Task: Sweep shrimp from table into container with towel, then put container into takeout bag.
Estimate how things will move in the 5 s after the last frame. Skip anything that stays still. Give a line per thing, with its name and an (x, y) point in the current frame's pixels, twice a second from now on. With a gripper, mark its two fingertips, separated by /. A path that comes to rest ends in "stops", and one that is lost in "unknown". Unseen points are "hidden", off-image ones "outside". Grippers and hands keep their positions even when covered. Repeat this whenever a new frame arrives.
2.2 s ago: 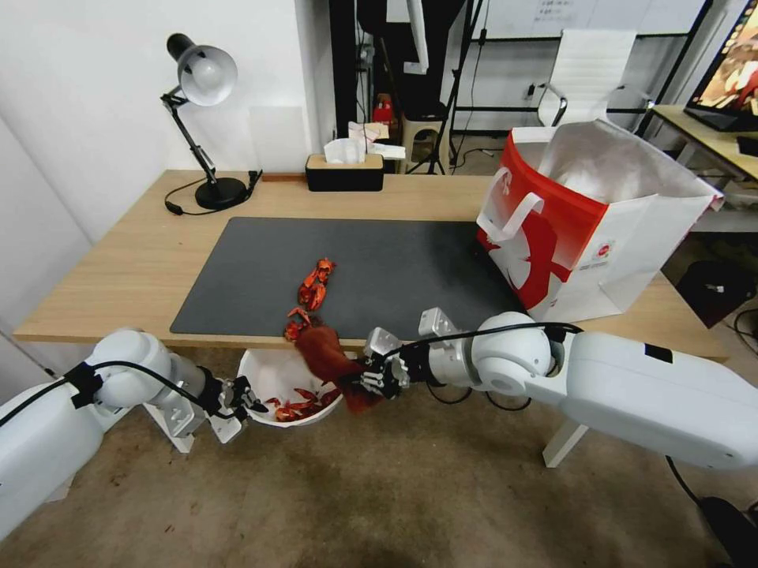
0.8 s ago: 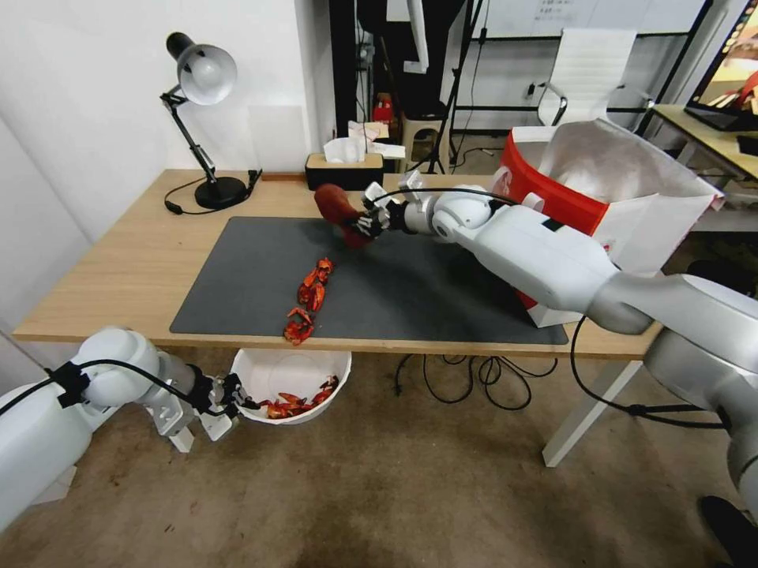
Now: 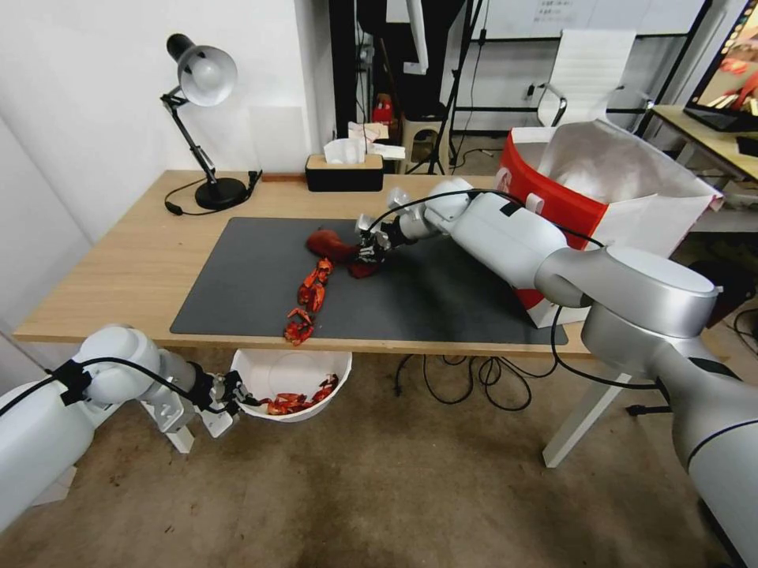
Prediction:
dark red towel: (342, 251) (328, 269) (314, 288) (301, 305) (293, 319) (290, 323) (303, 282) (315, 240) (355, 221) (409, 243) (416, 266)
white plastic bowl: (291, 373) (293, 372) (293, 371) (292, 369) (292, 369) (291, 370) (288, 374) (286, 378) (284, 387) (285, 398) (284, 401)
red shrimp pieces: (308, 302) (304, 309) (299, 320) (294, 334) (291, 364) (289, 389) (288, 393) (288, 397) (287, 406) (288, 420) (288, 422)
red shrimp pieces: (300, 400) (302, 399) (302, 398) (302, 395) (302, 393) (302, 392) (302, 396) (301, 399) (301, 409) (302, 423) (302, 426)
robot's left gripper: (257, 403)/(256, 403) (259, 403)/(259, 403) (259, 401)/(259, 401) (260, 397)/(259, 398) (253, 395)/(253, 396) (254, 396)/(254, 396) (253, 399)/(253, 399) (253, 403)/(253, 404) (250, 418)/(250, 418) (248, 433)/(248, 433) (249, 436)/(248, 436)
robot's right gripper: (351, 257)/(350, 260) (339, 281)/(339, 283) (327, 299)/(327, 302) (315, 316)/(315, 318) (307, 330)/(307, 332) (303, 343)/(304, 346) (312, 362)/(313, 365) (282, 298)/(282, 301) (384, 222)/(382, 224) (417, 234)/(405, 238) (441, 238)/(403, 249)

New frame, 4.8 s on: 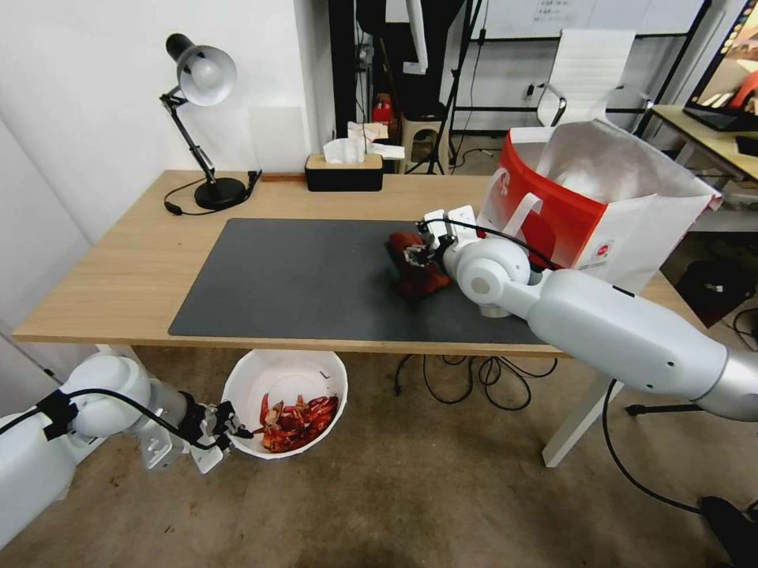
white plastic bowl: (285, 401) (283, 401) (284, 401) (282, 417) (262, 448) (221, 431) (201, 382) (231, 305) (249, 259) (249, 258) (264, 247)
red shrimp pieces: (289, 422) (287, 422) (288, 422) (288, 442) (271, 474) (235, 458) (216, 412) (243, 336) (259, 290) (258, 289) (272, 279)
red shrimp pieces: (303, 426) (301, 426) (301, 426) (301, 445) (285, 476) (249, 456) (231, 410) (255, 333) (269, 286) (268, 284) (283, 276)
robot's left gripper: (249, 435)/(249, 435) (247, 434)/(246, 435) (248, 437)/(248, 437) (248, 451)/(248, 451) (234, 498)/(234, 498) (186, 505)/(186, 505) (164, 436)/(164, 436) (234, 350)/(234, 350) (244, 312)/(244, 313) (258, 312)/(258, 313) (271, 306)/(271, 307)
robot's right gripper: (433, 238)/(406, 246) (433, 214)/(389, 228) (485, 225)/(432, 245) (554, 358)/(492, 369) (554, 365)/(493, 371) (536, 378)/(479, 385) (516, 388)/(460, 396) (527, 394)/(470, 401) (531, 394)/(474, 400) (525, 396)/(467, 402) (524, 403)/(465, 409)

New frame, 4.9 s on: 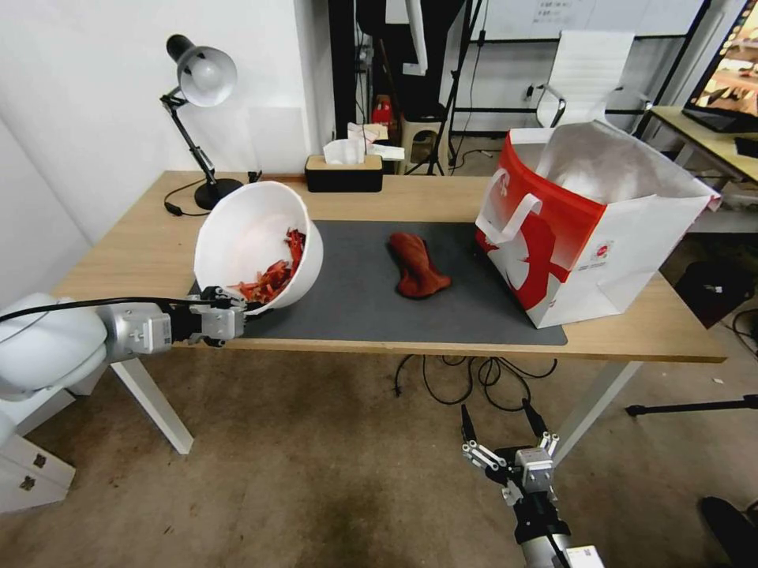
white plastic bowl: (258, 248) (280, 245) (295, 243) (313, 218) (342, 194) (396, 142) (467, 87) (523, 68) (575, 96) (612, 125) (608, 155)
red shrimp pieces: (267, 280) (287, 277) (300, 274) (316, 250) (344, 227) (396, 181) (463, 129) (517, 106) (560, 135) (589, 163) (591, 181)
red shrimp pieces: (277, 276) (298, 275) (311, 272) (327, 250) (356, 226) (409, 178) (476, 127) (529, 105) (573, 138) (603, 168) (605, 186)
robot's left gripper: (266, 310)/(266, 311) (287, 304)/(287, 305) (298, 302)/(298, 303) (313, 276)/(313, 277) (343, 252)/(343, 253) (392, 208)/(392, 208) (450, 155)/(450, 155) (502, 131)/(502, 131) (575, 145)/(575, 146) (568, 180)/(567, 180) (582, 171)/(567, 190)
robot's right gripper: (525, 400)/(466, 406) (529, 401)/(470, 407) (531, 403)/(471, 408) (535, 402)/(475, 406) (539, 399)/(480, 402) (542, 403)/(483, 405) (541, 405)/(482, 407) (541, 405)/(482, 407) (546, 406)/(487, 406) (547, 406)/(488, 407) (552, 410)/(493, 411)

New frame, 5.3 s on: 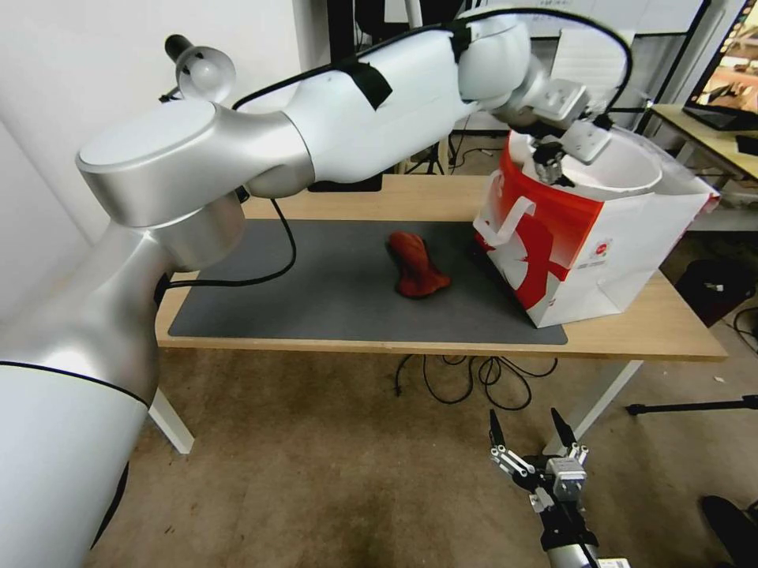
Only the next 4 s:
white plastic bowl: (586, 175) (570, 193) stops
robot's left gripper: (603, 142)/(571, 183) (615, 110)/(576, 179) (501, 84)/(513, 152) (333, 136)/(385, 168) (249, 246)/(306, 268) (258, 352)/(314, 368) (259, 385)/(315, 399) (250, 379)/(307, 392) (250, 379)/(307, 392)
robot's right gripper: (553, 411)/(494, 412) (553, 412)/(494, 414) (543, 409)/(484, 411) (522, 405)/(464, 409) (523, 408)/(463, 414) (536, 403)/(475, 409) (540, 387)/(482, 396) (547, 379)/(490, 387) (547, 379)/(490, 387)

